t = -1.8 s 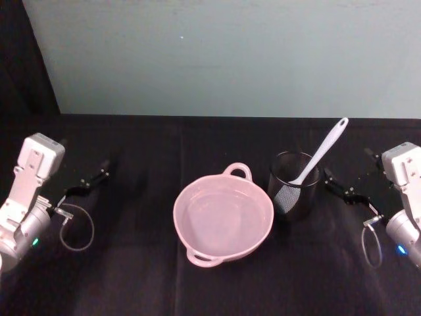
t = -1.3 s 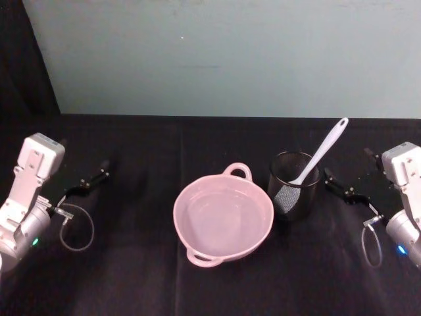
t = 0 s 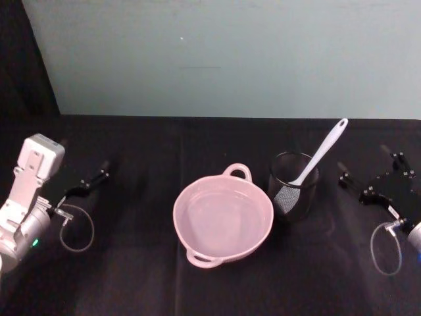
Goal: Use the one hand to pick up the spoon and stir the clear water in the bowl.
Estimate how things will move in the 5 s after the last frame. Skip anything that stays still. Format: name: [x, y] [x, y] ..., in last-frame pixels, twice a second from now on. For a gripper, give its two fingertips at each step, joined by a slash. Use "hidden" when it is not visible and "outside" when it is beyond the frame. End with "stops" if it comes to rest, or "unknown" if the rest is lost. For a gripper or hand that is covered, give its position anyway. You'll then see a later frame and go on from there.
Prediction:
white silicone spatula spoon: [310, 167] [310, 167] [310, 167] [311, 163] [312, 158] [312, 146] [312, 122] [312, 113] [308, 113] [268, 133] [228, 171]
robot's right gripper: [341, 168]/[381, 151] [328, 144]/[359, 142] [315, 136]/[337, 142] [316, 138]/[328, 142] [323, 137]/[326, 138] [322, 111]/[326, 110] [314, 85]/[319, 83] [314, 85]/[319, 83] [315, 85]/[319, 83] [264, 104]/[268, 101] [221, 152]/[225, 148]

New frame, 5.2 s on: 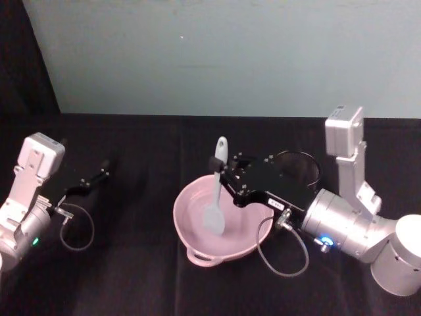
white silicone spatula spoon: [218, 188] [206, 182] [236, 162] [230, 165] [224, 168] [226, 169] [248, 166] [223, 185] [219, 177] [235, 169] [234, 182]
robot's right gripper: [213, 165]/[217, 161] [202, 159]/[205, 156] [233, 139]/[237, 136] [237, 156]/[241, 153] [206, 167]/[210, 163] [226, 142]/[230, 140] [254, 140]/[258, 137] [222, 165]/[227, 161] [207, 157]/[212, 154] [246, 137]/[250, 135] [238, 157]/[242, 154]

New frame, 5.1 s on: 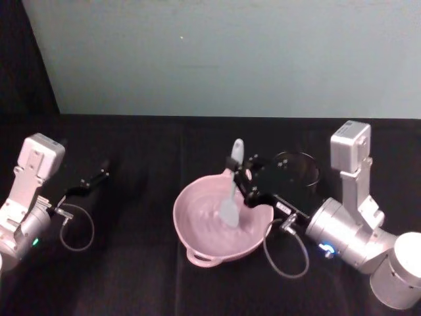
white silicone spatula spoon: [234, 185] [207, 187] [234, 165] [225, 178] [216, 190] [223, 184] [241, 166] [249, 171] [216, 193] [209, 179] [238, 169]
robot's right gripper: [229, 164]/[233, 160] [204, 165]/[208, 161] [233, 141]/[237, 139] [252, 142]/[256, 139] [222, 170]/[226, 166] [204, 161]/[209, 158] [239, 139]/[243, 136] [248, 147]/[252, 144] [211, 172]/[215, 168] [206, 157]/[210, 153] [243, 139]/[248, 136]

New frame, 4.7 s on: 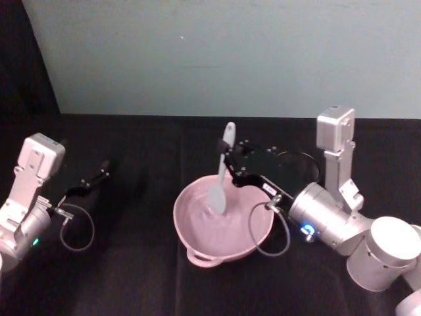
white silicone spatula spoon: [222, 171] [249, 168] [216, 193] [230, 178] [244, 164] [234, 179] [214, 184] [227, 167] [241, 172] [219, 181] [269, 146]
robot's right gripper: [221, 146]/[225, 143] [247, 144]/[251, 141] [211, 172]/[215, 168] [206, 155]/[211, 152] [242, 136]/[247, 134] [237, 155]/[242, 151] [202, 169]/[206, 165] [225, 143]/[230, 141] [239, 149]/[244, 146] [219, 157]/[223, 153] [270, 91]/[275, 88]

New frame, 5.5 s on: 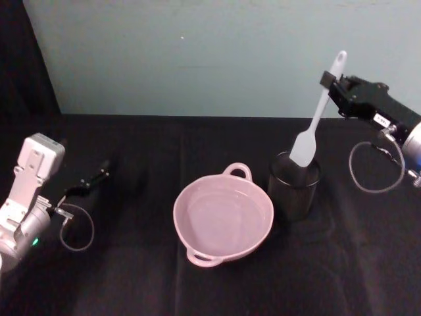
white silicone spatula spoon: [320, 111] [313, 127] [306, 143] [299, 159] [304, 164] [308, 166] stops
robot's right gripper: [325, 81]/[329, 80] [318, 104]/[322, 103] [310, 123]/[314, 122] [306, 129]/[309, 129] [310, 136]/[315, 135] [315, 142]/[333, 142] [321, 154]/[352, 149] [345, 163]/[383, 153] [333, 170]/[370, 160] stops

